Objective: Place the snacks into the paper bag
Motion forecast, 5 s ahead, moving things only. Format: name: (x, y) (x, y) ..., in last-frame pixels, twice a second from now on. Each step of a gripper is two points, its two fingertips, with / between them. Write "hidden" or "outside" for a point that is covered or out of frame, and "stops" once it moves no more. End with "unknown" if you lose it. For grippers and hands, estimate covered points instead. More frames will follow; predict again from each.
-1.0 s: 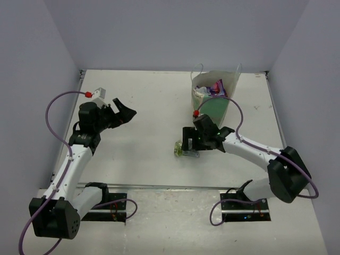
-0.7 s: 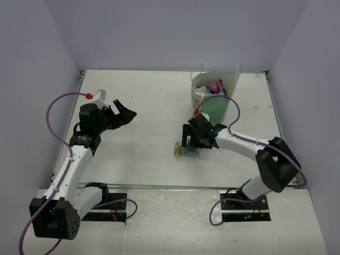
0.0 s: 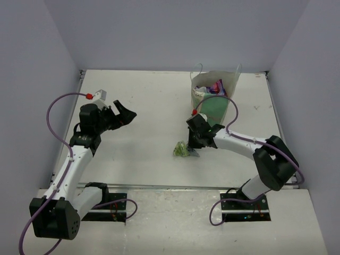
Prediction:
silver-blue snack packet: (192, 150) (193, 142) (209, 104) (221, 73) (214, 92) stops
robot's left gripper: (122, 119)/(135, 114) (122, 118)/(135, 113) (121, 117)/(135, 113) (121, 117)/(135, 113) (120, 116)/(134, 112) (110, 113)/(127, 110) (101, 115)/(120, 111) (108, 119)/(126, 117) (112, 119)/(129, 118) stops
robot's right gripper: (189, 146)/(191, 146) (190, 140)/(192, 140) (206, 98)/(207, 98) (220, 72)/(222, 72) (211, 63)/(227, 68) (187, 108)/(204, 104) (176, 138)/(191, 134) (174, 143)/(188, 138) (171, 143)/(185, 138) (169, 151)/(184, 145) (176, 152)/(182, 150)

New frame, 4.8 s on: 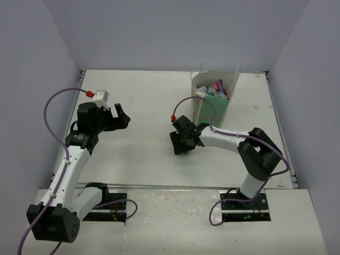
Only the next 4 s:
green snack packet: (182, 149) (182, 144) (179, 129) (200, 84) (210, 86) (206, 89) (203, 90) stops
robot's right gripper: (175, 153)/(184, 150) (178, 151)/(181, 150) (174, 131)/(177, 130) (195, 90)/(198, 90) (208, 74)/(215, 75) (204, 76)/(223, 79) (223, 91)/(242, 94) (228, 112)/(245, 116) (229, 115)/(246, 119)

